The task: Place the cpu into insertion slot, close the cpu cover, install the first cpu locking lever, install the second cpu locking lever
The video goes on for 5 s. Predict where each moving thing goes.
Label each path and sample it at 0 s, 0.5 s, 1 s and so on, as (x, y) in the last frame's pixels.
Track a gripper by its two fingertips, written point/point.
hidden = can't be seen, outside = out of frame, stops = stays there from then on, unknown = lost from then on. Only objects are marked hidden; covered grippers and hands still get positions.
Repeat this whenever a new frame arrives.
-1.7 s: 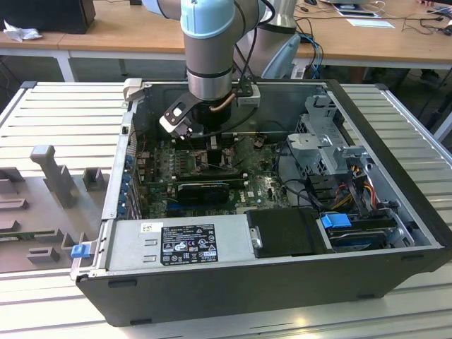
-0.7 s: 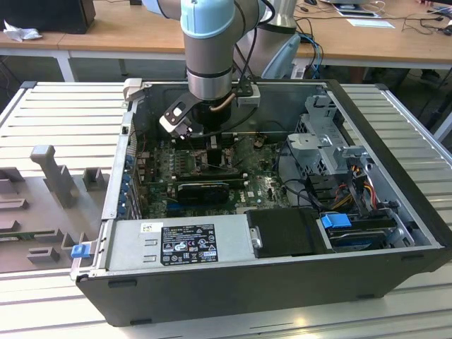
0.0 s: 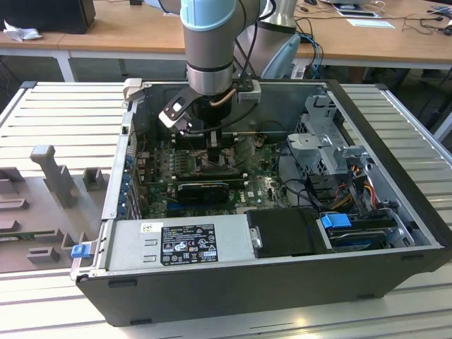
gripper: (214, 163)/(213, 155) (213, 158)/(213, 158) (213, 157)/(213, 157) (214, 155)/(214, 155) (217, 155)/(217, 155) (217, 154)/(217, 153) (217, 149)/(217, 149) (217, 148)/(217, 148) (221, 148)/(221, 148) (224, 144)/(224, 144) (236, 144)/(236, 144)

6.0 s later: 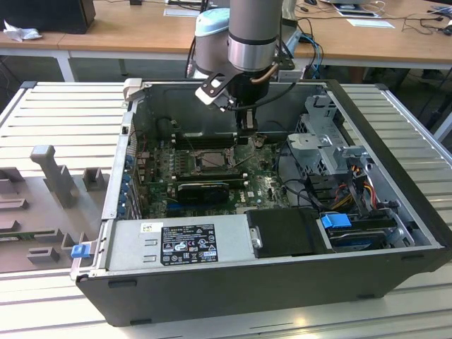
metal cpu socket cover: (243, 150) (243, 150) (243, 150) (243, 150) (243, 150) (241, 150) (236, 149) (226, 151) (215, 158) stops
gripper: (242, 144)/(242, 144) (248, 143)/(247, 143) (252, 143)/(252, 143) (258, 143)/(258, 143) (261, 144)/(261, 144) (261, 146)/(261, 146) (251, 147)/(251, 146) (236, 147)/(236, 147) (229, 151)/(229, 151) (220, 154)/(220, 154) (215, 154)/(215, 154)

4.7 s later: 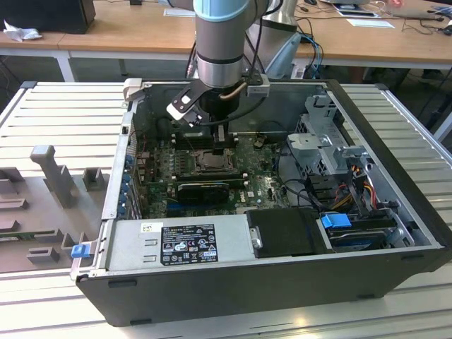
gripper: (218, 154)/(218, 154) (214, 154)/(214, 154) (211, 154)/(211, 154) (211, 151)/(211, 151) (211, 148)/(211, 147) (212, 146)/(212, 146) (212, 146)/(212, 146) (212, 145)/(212, 145) stops

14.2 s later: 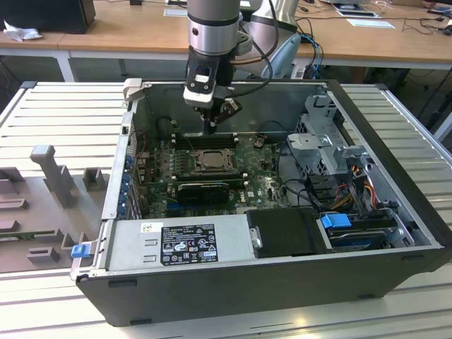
gripper: (210, 133)/(210, 133) (210, 134)/(209, 133) (209, 134)/(209, 134) (209, 134)/(208, 134) (208, 134)/(208, 134) (208, 134)/(208, 134) (208, 134)/(207, 134) (207, 134)/(207, 134) (198, 135)/(197, 135) (192, 135)/(191, 135) (188, 135)/(187, 135)

